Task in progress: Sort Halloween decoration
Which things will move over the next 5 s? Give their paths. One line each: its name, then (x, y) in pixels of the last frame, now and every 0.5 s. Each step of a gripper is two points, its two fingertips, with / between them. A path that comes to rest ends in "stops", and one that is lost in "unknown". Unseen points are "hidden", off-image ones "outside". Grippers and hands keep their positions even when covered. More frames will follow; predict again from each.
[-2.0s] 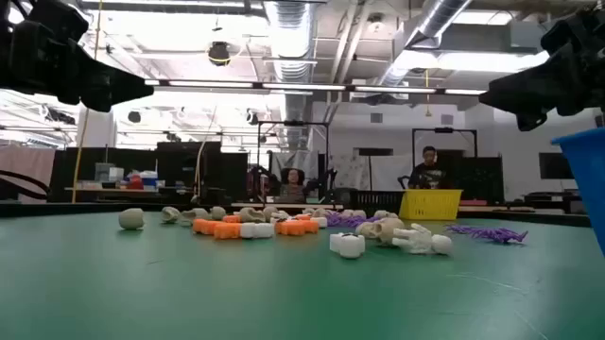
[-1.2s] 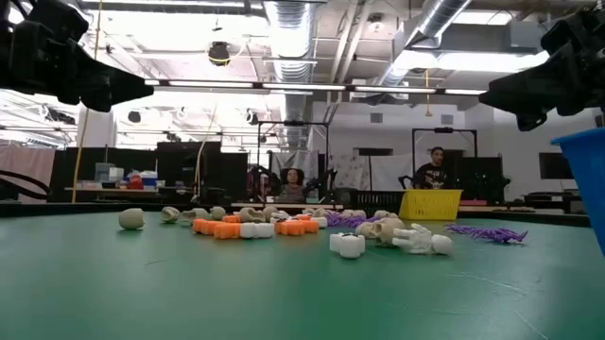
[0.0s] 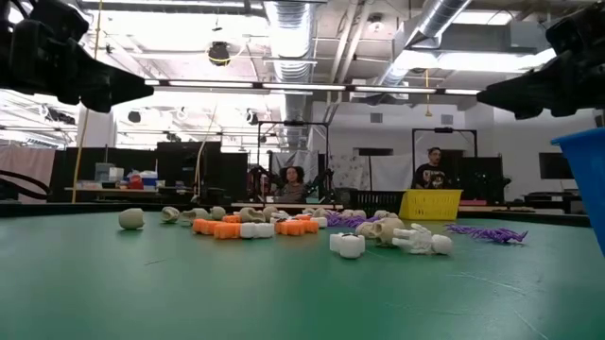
robot's left gripper: (151, 90)/(144, 83) (151, 92)/(144, 80) (150, 78)/(142, 58) outside outside outside (149, 13)/outside (149, 15)/outside stops
robot's right gripper: (481, 102)/(473, 106) (490, 85)/(479, 99) (481, 52)/(472, 70) (476, 37)/(468, 55) (427, 27)/(427, 36) (391, 117)/(395, 119) (385, 172)/(393, 172) (374, 213)/(384, 210) (380, 239)/(388, 236) (375, 223)/(377, 223) (370, 173)/(372, 174)

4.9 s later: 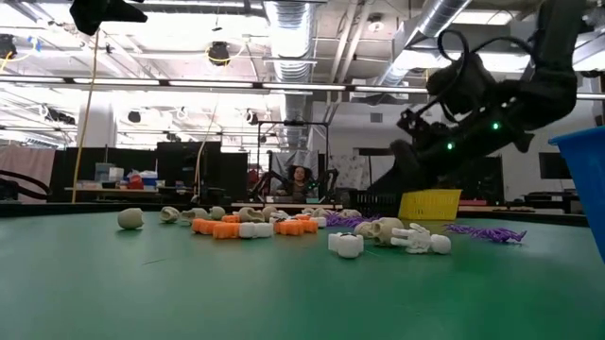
beige toy skull: (389, 231) (389, 231) (389, 231) (389, 231) (389, 231) (389, 231) (389, 231) (389, 231) (386, 231) (383, 231) (366, 228)
beige toy skull: (368, 230) (368, 230) (368, 230) (368, 230) (368, 230) (368, 230) (368, 230) (368, 230) (365, 230) (362, 229) (347, 227)
robot's left gripper: (148, 19)/(147, 1) (148, 18)/(147, 1) (149, 18)/(147, 1) (149, 20)/(148, 3) (149, 22)/(151, 8) (149, 22)/(151, 8) (149, 21)/(150, 6) (148, 21)/(148, 6) (148, 25)/(148, 10) stops
robot's right gripper: (371, 185)/(373, 186) (386, 123)/(386, 127) outside outside outside outside outside (383, 111)/(380, 120) (373, 166)/(363, 171) (365, 220)/(354, 218) (362, 234)/(354, 228)

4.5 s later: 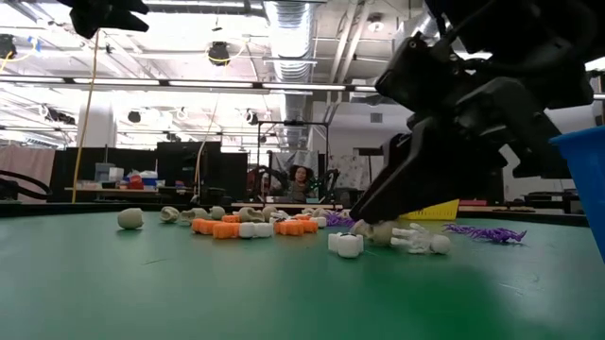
beige toy skull: (383, 231) (366, 228) (349, 226) (338, 224) hidden hidden (348, 174) hidden hidden hidden hidden
beige toy skull: (362, 229) (347, 227) (332, 225) (323, 224) (321, 224) (320, 225) hidden hidden hidden hidden hidden
robot's right gripper: (365, 220)/(354, 218) (362, 234)/(354, 228) (345, 223)/(338, 219) (336, 212)/(329, 210) (322, 235)/(319, 232) (324, 239)/(323, 237) (335, 164)/(334, 167) outside outside outside outside

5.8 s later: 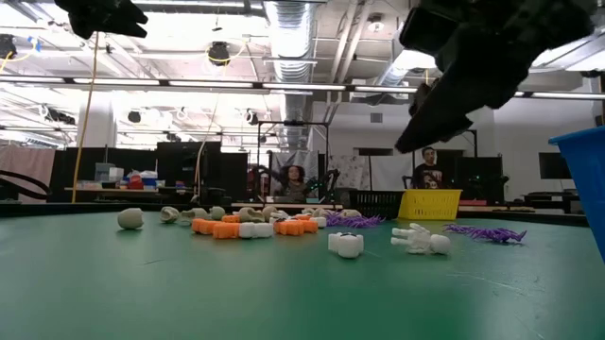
white toy skeleton: (422, 240) (422, 240) (422, 240) (422, 240) (421, 240) (411, 234) (438, 182) hidden hidden hidden hidden
robot's left gripper: (148, 33)/(149, 22) (147, 34)/(148, 23) (146, 37)/(146, 26) (143, 42)/(143, 32) stops
robot's right gripper: (413, 125)/(397, 145) (424, 187)/(393, 193) (422, 171)/(390, 179) (419, 184)/(387, 191) (427, 240)/(394, 239) (410, 251)/(403, 250) (423, 199)/(422, 199) outside outside outside/(464, 26) (334, 105)/(306, 112)

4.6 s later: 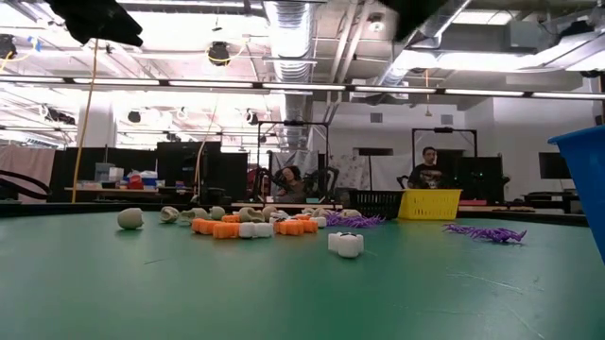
white toy figure with black markings: (347, 245) (347, 245) (347, 245) (347, 245) (345, 245) (368, 170) (405, 57) hidden hidden hidden hidden
robot's right gripper: outside/(385, 28) (341, 127)/(304, 131) (357, 180)/(296, 171) (371, 256)/(314, 242) (346, 255)/(332, 252) (343, 190)/(340, 190) outside outside outside/(572, 37) outside/(462, 4) (464, 113)/(464, 114)

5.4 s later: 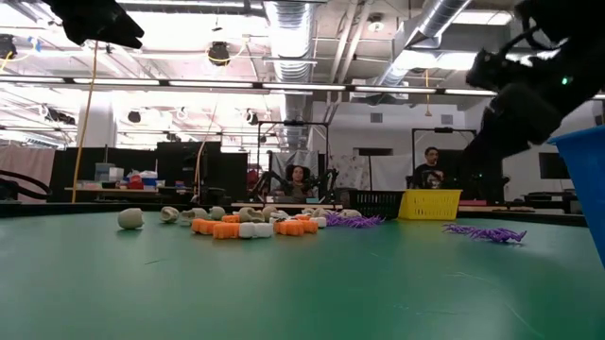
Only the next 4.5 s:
purple toy spider: (462, 230) (462, 230) (460, 230) (450, 212) (434, 166) (429, 156) hidden hidden hidden hidden
robot's right gripper: (448, 171)/(451, 172) (440, 227)/(441, 220) (447, 237)/(447, 233) (439, 217)/(439, 217) (410, 143)/(410, 143) (421, 148)/(421, 148) (396, 141)/(403, 146) (438, 152)/(436, 161) (475, 194)/(474, 197) (476, 246)/(478, 244)

